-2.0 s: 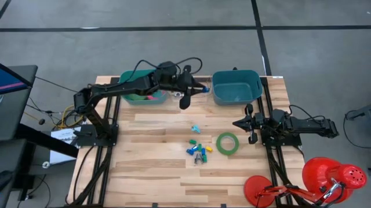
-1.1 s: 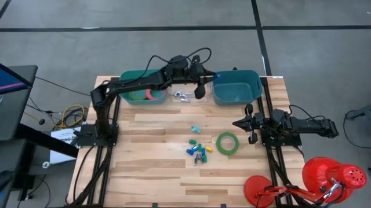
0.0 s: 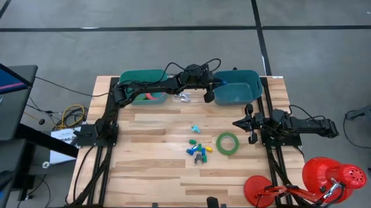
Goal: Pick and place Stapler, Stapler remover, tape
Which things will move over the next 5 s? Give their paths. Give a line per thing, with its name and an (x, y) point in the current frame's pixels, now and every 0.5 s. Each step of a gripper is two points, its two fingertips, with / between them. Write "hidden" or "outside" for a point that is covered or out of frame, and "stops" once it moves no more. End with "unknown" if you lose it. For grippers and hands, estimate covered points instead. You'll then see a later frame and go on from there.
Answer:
small blue staple remover: (223, 83) (220, 91) (230, 96) (234, 97) stops
robot's left gripper: (222, 82)/(223, 84) (222, 80)/(222, 83) (222, 79)/(224, 85) (219, 84)/(220, 91) (204, 99)/(205, 106) (194, 119)/(193, 127) (191, 133)/(190, 141) (190, 143)/(187, 150) (191, 147)/(186, 157) (193, 152)/(188, 160) (193, 152)/(188, 159)

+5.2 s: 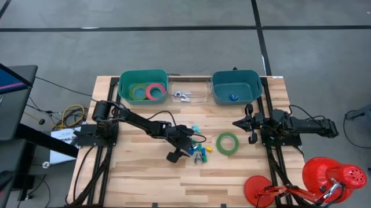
blue mini stapler: (190, 152) (190, 152) (190, 152) (190, 151) (193, 139) (197, 121) (200, 102) (203, 85) (206, 75) (217, 70) (218, 79)
robot's left gripper: (193, 151)/(189, 157) (192, 152)/(190, 156) (192, 153)/(190, 155) (192, 152)/(191, 155) (196, 140)/(195, 142) (197, 117)/(196, 120) (201, 101)/(201, 103) (203, 82)/(203, 85) (206, 73)/(206, 76) (217, 69)/(218, 72) (220, 78)/(220, 81)

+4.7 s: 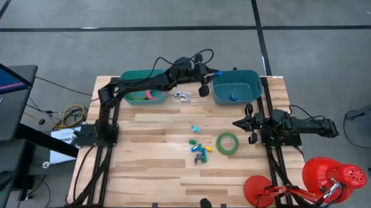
blue mini stapler: (218, 73) (219, 83) (219, 83) (225, 98) (228, 95) stops
robot's left gripper: (218, 72)/(219, 75) (220, 81)/(220, 84) (220, 82)/(221, 84) (221, 82)/(222, 88) (218, 92)/(219, 98) (207, 103)/(207, 109) (190, 112)/(189, 119) (177, 116)/(175, 123) (175, 116)/(174, 123) (169, 112)/(168, 119) (166, 109)/(166, 116)

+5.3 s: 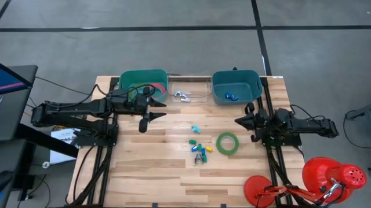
robot's right gripper: (235, 120)/(235, 120) (241, 111)/(241, 111) (236, 110)/(236, 110) (230, 120)/(230, 120) (226, 130)/(226, 130) (224, 138)/(224, 132) (226, 143)/(224, 134) (226, 140)/(224, 131) (225, 138)/(223, 129) stops

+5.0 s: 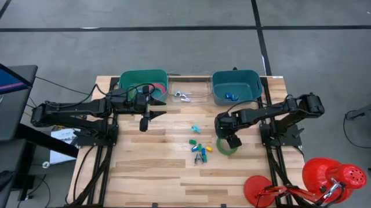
large green tape roll: (227, 144) (227, 144) (227, 143) (222, 140) (211, 127) (198, 107) (189, 91) (185, 86) stops
robot's left gripper: (166, 105)/(166, 112) (166, 105)/(166, 112) (166, 105)/(166, 112) (166, 105)/(166, 112) (166, 104)/(166, 111) (166, 101)/(166, 109) (165, 97)/(165, 105) (163, 96)/(162, 105) (171, 91)/(168, 105) (177, 91)/(173, 105) (180, 89)/(176, 103)
robot's right gripper: (224, 139)/(221, 130) (224, 140)/(221, 133) (222, 137)/(221, 134) (219, 135)/(218, 132) (208, 118)/(208, 115) (199, 98)/(200, 94) (191, 81)/(192, 77) (186, 76)/(187, 72) stops

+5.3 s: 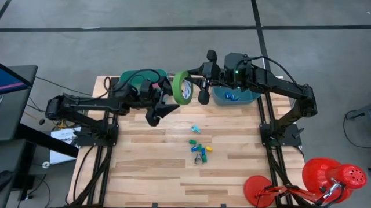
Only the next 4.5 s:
large green tape roll: (183, 88) (183, 88) (183, 89) (183, 89) (181, 88) (178, 81) (174, 74) (168, 70) (158, 71) (150, 72)
robot's left gripper: (183, 92)/(179, 105) (183, 94)/(181, 103) (183, 96)/(181, 102) (183, 97)/(182, 101) (182, 96)/(181, 101) (182, 88)/(182, 92) (182, 78)/(182, 81) (169, 74)/(170, 76) (159, 76)/(160, 78) (152, 78)/(154, 80)
robot's right gripper: (185, 78)/(186, 74) (185, 78)/(186, 74) (186, 78)/(186, 74) (186, 79)/(186, 75) (185, 80)/(187, 72) (191, 77)/(194, 65) (199, 85)/(201, 75) (202, 88)/(204, 80) stops

